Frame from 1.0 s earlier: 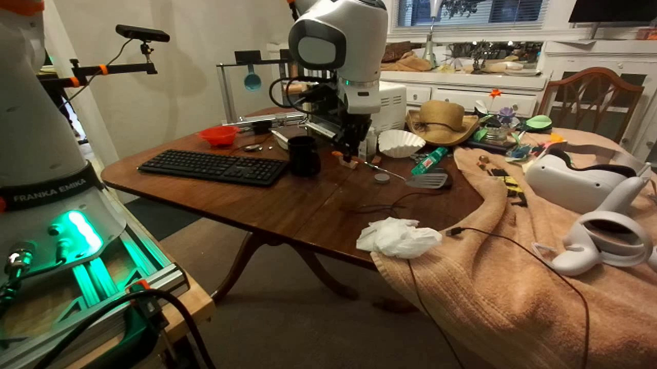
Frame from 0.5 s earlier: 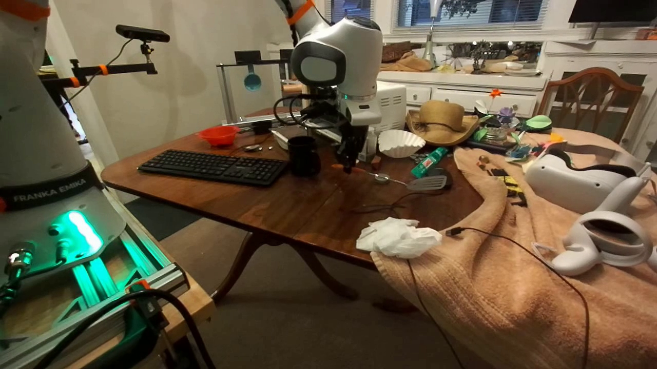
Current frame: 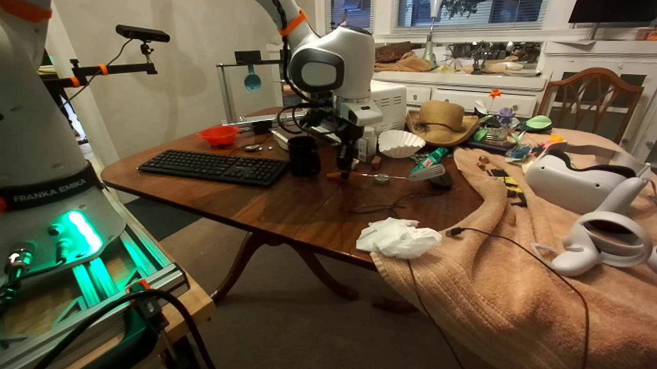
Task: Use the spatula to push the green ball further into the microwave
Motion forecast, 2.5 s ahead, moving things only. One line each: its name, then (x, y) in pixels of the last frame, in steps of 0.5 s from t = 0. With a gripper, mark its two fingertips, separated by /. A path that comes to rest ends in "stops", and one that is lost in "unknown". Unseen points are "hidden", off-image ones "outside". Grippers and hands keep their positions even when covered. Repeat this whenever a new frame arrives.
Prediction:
gripper: (344, 178)/(346, 175) (341, 178)/(342, 175) (340, 178)/(341, 174) (339, 179)/(340, 171) (337, 165)/(340, 149) (320, 129)/(325, 116)

